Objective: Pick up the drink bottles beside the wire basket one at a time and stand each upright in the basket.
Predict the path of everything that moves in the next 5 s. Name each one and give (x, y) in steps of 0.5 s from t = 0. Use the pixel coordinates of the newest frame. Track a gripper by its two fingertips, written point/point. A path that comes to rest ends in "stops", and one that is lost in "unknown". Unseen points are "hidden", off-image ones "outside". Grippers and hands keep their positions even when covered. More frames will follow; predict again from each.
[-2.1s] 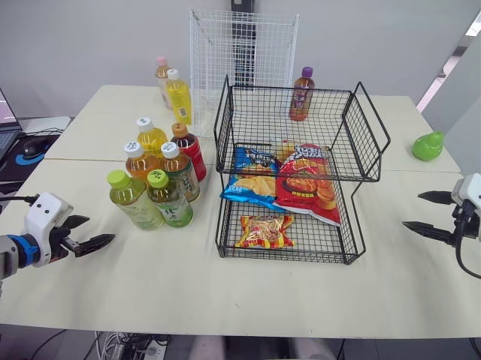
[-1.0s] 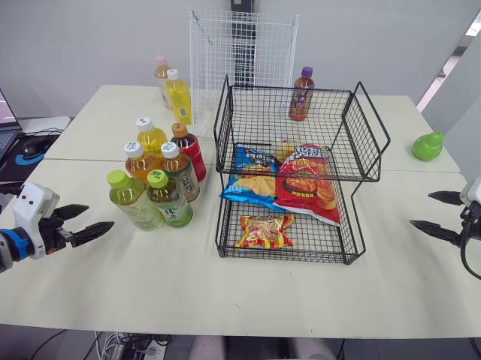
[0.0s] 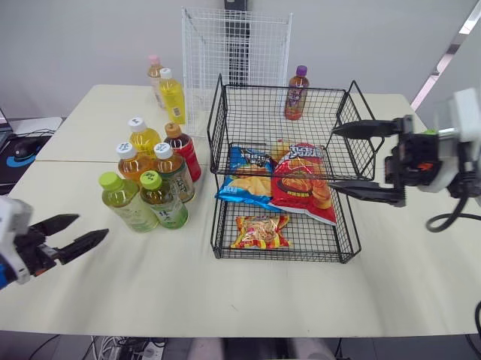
pale green bottle with green cap: (130, 204) (135, 201) (135, 201) (139, 147) (143, 94) (147, 40) (288, 40) (334, 72) (335, 84) (333, 84) (329, 84)
left gripper: (80, 215)/(109, 230) (96, 168)/(132, 175) (110, 166)/(141, 173) (114, 110)/(138, 115) (117, 55)/(136, 58) (120, 0)/(134, 0) (357, 0)/(366, 2) (358, 21)/(370, 29) (342, 24)/(358, 41) (312, 6)/(334, 31) (210, 25)/(233, 50)
right gripper: (331, 131)/(328, 184) (307, 145)/(305, 195) (313, 141)/(310, 192) (338, 131)/(329, 182) (363, 121)/(348, 173) (389, 112)/(368, 164) (415, 119)/(379, 163) (422, 121)/(380, 161) (422, 115)/(379, 155) (423, 107)/(379, 146) (404, 111)/(369, 155)

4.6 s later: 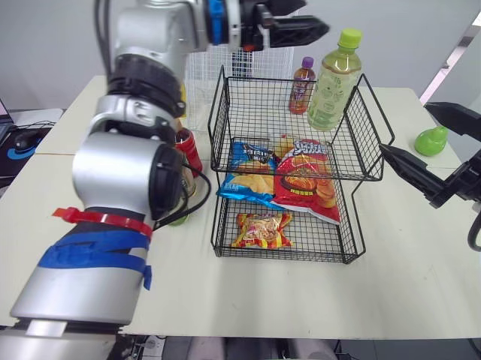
orange bottle with white cap: hidden (137, 169) (143, 167) (146, 166) (142, 167) (130, 131) (117, 95) (126, 57) (232, 42) (285, 66) (291, 81)
left gripper: (307, 2)/(329, 29) (186, 30)/(209, 55) (119, 94)/(146, 113) (96, 135)/(127, 146) (117, 126)/(150, 133) (107, 81)/(132, 86) (97, 36)/(114, 39) (114, 0)/(125, 1) (242, 0)/(253, 0) (303, 16)/(313, 23) (279, 17)/(293, 24)
right gripper: (423, 106)/(379, 145) (399, 112)/(366, 157) (350, 122)/(334, 172) (317, 130)/(311, 183) (317, 132)/(309, 187) (330, 123)/(319, 177) (342, 114)/(328, 166) (358, 107)/(339, 157) (376, 107)/(347, 151) (390, 108)/(355, 149) (391, 107)/(355, 149)

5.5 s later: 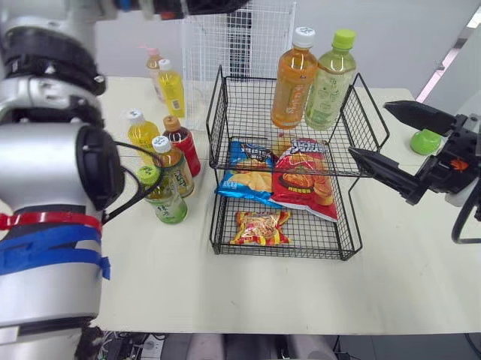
pale green bottle with green cap: (330, 83) (331, 84) (332, 85) (333, 85) (334, 86) (337, 86) (339, 86) (337, 85) (332, 84) stops
orange bottle with white cap: (294, 81) (295, 82) (296, 82) (297, 82) (299, 83) (301, 83) (304, 83) (302, 82) (296, 81) stops
yellow bottle with white cap: (147, 139) (147, 139) (149, 138) (150, 138) (153, 128) (164, 80) (175, 32) (203, 32) (242, 65) (256, 74) (256, 75)
left gripper: (229, 0)/(251, 0) (109, 60)/(140, 83) (119, 77)/(148, 93) (129, 94)/(156, 103) (137, 107)/(163, 110) outside outside outside (265, 21)/(275, 31) (261, 17)/(284, 34) (189, 18)/(216, 41)
right gripper: (383, 105)/(348, 148) (346, 113)/(322, 156) (338, 121)/(316, 165) (331, 129)/(310, 174) (327, 134)/(308, 181) (341, 132)/(319, 179) (355, 129)/(331, 178) (364, 125)/(337, 174) (371, 121)/(339, 170) (373, 121)/(339, 170) (364, 119)/(334, 168)

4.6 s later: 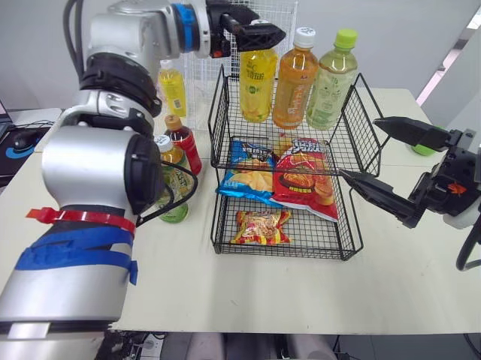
green tea bottle with printed green cap: (165, 195) (163, 195) (165, 195) (168, 193) (168, 193) (166, 194) (158, 176) (160, 96) (266, 69) (302, 79) (320, 99)
left gripper: (260, 16)/(286, 34) (172, 19)/(198, 43) (118, 72)/(141, 98) (126, 150)/(148, 171) (144, 154)/(173, 166) (152, 157)/(178, 166) (150, 134)/(166, 144) (150, 32)/(167, 44) (282, 5)/(293, 10) (323, 17)/(336, 29) (341, 39)/(357, 63)
right gripper: (373, 121)/(339, 170) (362, 119)/(333, 167) (337, 138)/(319, 191) (310, 169)/(304, 229) (309, 170)/(303, 230) (310, 165)/(304, 225) (319, 150)/(309, 207) (345, 139)/(326, 188) (391, 141)/(363, 188) (404, 140)/(373, 187) (408, 139)/(375, 185)

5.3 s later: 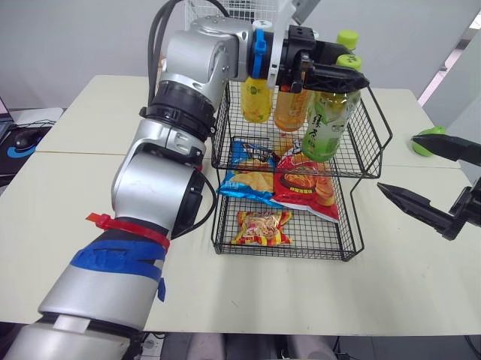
amber tea bottle with dark green label: hidden (174, 167) (171, 169) (175, 168) (179, 166) (179, 166) (174, 167) (163, 94) (208, 33) (282, 74) (297, 97)
left gripper: (352, 52)/(370, 83) (328, 42)/(336, 72) (246, 40)/(253, 71) (197, 89)/(214, 110) (148, 138)/(176, 149) (158, 134)/(185, 141) (162, 134)/(183, 141) outside (278, 0)/(288, 0) (301, 23)/(310, 31) (314, 39)/(325, 55)
right gripper: (411, 138)/(377, 184) (410, 131)/(374, 177) (389, 122)/(358, 174) (357, 141)/(337, 193) (325, 159)/(315, 211) (328, 156)/(316, 208) (334, 147)/(320, 200) (350, 144)/(334, 198) (366, 145)/(346, 198) (374, 139)/(347, 192) (380, 131)/(349, 184)

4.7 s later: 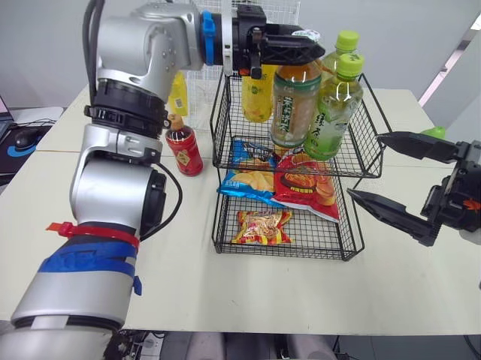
green tea bottle with printed green cap: (334, 111) (337, 111) (340, 111) (339, 110) (343, 112) (346, 112) (344, 112) stops
amber tea bottle with dark green label: (296, 94) (297, 100) (298, 106) (298, 105) (301, 106) (305, 106) (303, 106) (301, 106) stops
red bottle with tan cap: (185, 146) (185, 146) (185, 146) (183, 147) (187, 146) (190, 146) (188, 146) (187, 146) (176, 143) (150, 47) (201, 69)
left gripper: (316, 39)/(325, 51) (313, 39)/(325, 58) (311, 38)/(325, 65) (261, 11)/(271, 36) (142, 44)/(169, 72) (148, 112)/(173, 125) (162, 111)/(184, 119) (175, 112)/(191, 115) (165, 108)/(180, 112) (132, 0)/(146, 0) (200, 14)/(212, 20)
right gripper: (376, 137)/(346, 190) (383, 127)/(351, 180) (391, 118)/(355, 170) (391, 112)/(356, 164) (354, 123)/(331, 178) (322, 153)/(303, 205) (322, 158)/(301, 209) (321, 162)/(299, 211) (334, 151)/(310, 200) (338, 150)/(313, 200) (337, 144)/(310, 194)

